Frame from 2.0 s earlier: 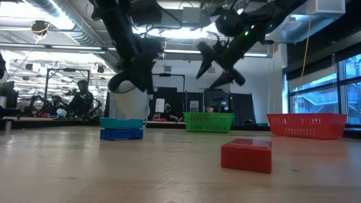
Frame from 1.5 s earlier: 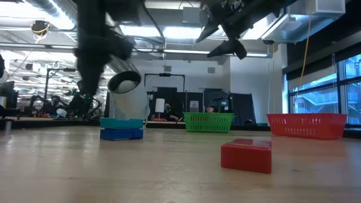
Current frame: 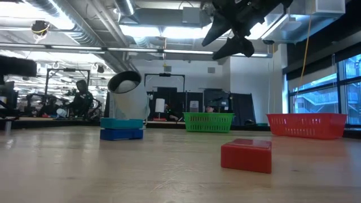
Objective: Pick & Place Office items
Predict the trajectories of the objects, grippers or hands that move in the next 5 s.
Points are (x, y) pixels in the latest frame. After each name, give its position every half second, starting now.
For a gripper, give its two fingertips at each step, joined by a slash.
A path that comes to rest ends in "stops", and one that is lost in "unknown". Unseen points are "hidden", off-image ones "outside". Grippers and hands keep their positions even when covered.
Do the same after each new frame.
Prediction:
flat teal case: hidden hidden (50, 81) (137, 70) hidden hidden hidden (190, 6) (191, 5) hidden hidden
robot's left gripper: outside outside (54, 87)/(33, 88) (137, 71)/(138, 76) outside outside outside (192, 7)/outside (193, 3)/outside outside outside
robot's right gripper: (204, 47)/(214, 59) (204, 47)/(214, 59) (200, 38)/(209, 54) (199, 10)/(204, 32) outside outside outside outside outside outside outside

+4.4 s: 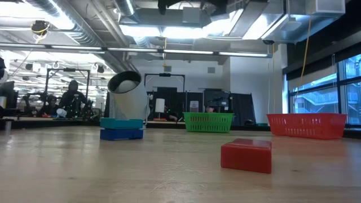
flat teal case: hidden hidden hidden hidden (248, 55) (280, 92) (299, 113) hidden hidden hidden hidden
robot's left gripper: outside outside outside (186, 13)/outside (179, 21)/(185, 6) (177, 26)/(182, 11) (173, 32)/(179, 19) (161, 48)/(167, 36) (140, 63)/(148, 55) (129, 89)/(142, 83) (115, 122)/(133, 123)
robot's right gripper: outside outside outside (195, 4)/(198, 10) (236, 59)/(239, 60) (271, 105)/(276, 105) (283, 119)/(291, 119) (279, 117)/(293, 117) (249, 78)/(258, 84) (248, 75)/(255, 79) (248, 75)/(253, 79)

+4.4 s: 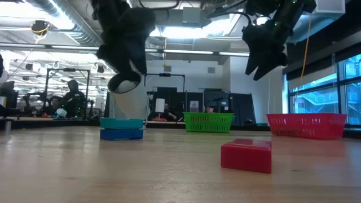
teal box: (121, 123) (119, 121) (117, 120) (124, 108) (168, 56) (195, 25) (193, 1) (187, 5) (191, 4) (197, 1) (200, 1)
robot's left gripper: (133, 82)/(144, 75) (116, 118)/(133, 118) (115, 125)/(132, 126) (117, 126)/(126, 126) (171, 84)/(175, 82) outside outside (190, 10)/(192, 7) (197, 6)/(198, 4) outside outside
robot's right gripper: (248, 75)/(255, 80) (248, 75)/(253, 79) (246, 74)/(252, 78) (246, 74)/(251, 78) (244, 72)/(250, 77) (241, 71)/(248, 76) (228, 57)/(233, 63) (208, 17)/(209, 29) (203, 2)/(204, 16) outside/(202, 5) outside

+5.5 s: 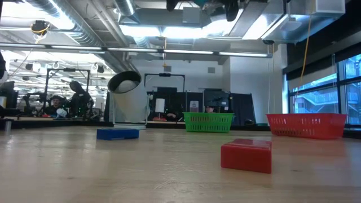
teal box: (201, 1) (208, 23) (245, 54) (282, 86) (307, 111) (298, 117) stops
blue box: (117, 134) (117, 134) (117, 134) (117, 134) (117, 134) (117, 134) (117, 134) (117, 134) (117, 134) (123, 133) (172, 49)
robot's left gripper: outside (189, 9)/outside (147, 37)/(153, 34) (106, 62)/(111, 64) (101, 68)/(105, 71) (103, 71)/(110, 71) (129, 64)/(137, 60) (123, 102)/(138, 104) (103, 132)/(122, 137) (110, 138)/(121, 141) (181, 57)/(192, 53)
robot's right gripper: outside (206, 17)/(206, 20) (246, 71)/(247, 72) (284, 85)/(284, 86) (298, 110)/(299, 110) (293, 109)/(297, 109) (275, 93)/(283, 95) (256, 71)/(263, 76) (255, 70)/(262, 75) (252, 68)/(259, 73) (248, 66)/(255, 72)

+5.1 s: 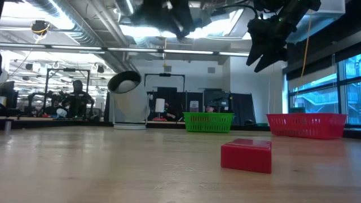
blue box: (184, 28) (179, 16) (181, 8) (193, 10) (196, 11) (199, 9) (204, 15) (225, 41) (270, 69) (300, 91) (309, 104)
robot's left gripper: (183, 36)/(193, 33) (176, 2)/outside (175, 15)/(184, 14) (194, 15)/(203, 13) (194, 16)/(203, 15) (199, 13)/(208, 12) (197, 13)/(209, 12) (189, 29)/(205, 24) (183, 52)/(200, 42) (176, 54)/(195, 40) (174, 49)/(195, 32)
robot's right gripper: (248, 66)/(255, 72) (230, 46)/(237, 56) outside/(211, 9) outside/(199, 13) outside/(200, 13) outside/(199, 10) (198, 5)/(199, 8) (214, 40)/(215, 43) (267, 79)/(268, 80) (297, 100)/(298, 100) (298, 106)/(300, 106)

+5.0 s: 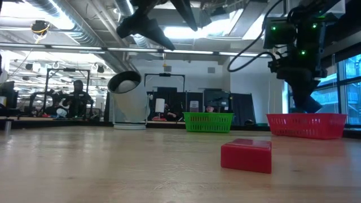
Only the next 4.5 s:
small red box: hidden hidden hidden hidden hidden (6, 157) (85, 110) (184, 51) (186, 1) (187, 0)
robot's left gripper: (174, 49)/(195, 32) (168, 41)/(192, 15) (44, 52)/outside outside outside outside (133, 125)/(153, 120) (182, 50)/(193, 44) outside outside
robot's right gripper: (298, 106)/(300, 106) (292, 106)/(297, 103) (287, 106)/(293, 102) (279, 104)/(285, 101) (279, 104)/(285, 102) (276, 104)/(282, 102) (270, 102)/(277, 101) (266, 100)/(273, 102) (219, 53)/(222, 65) (206, 8)/(210, 14)

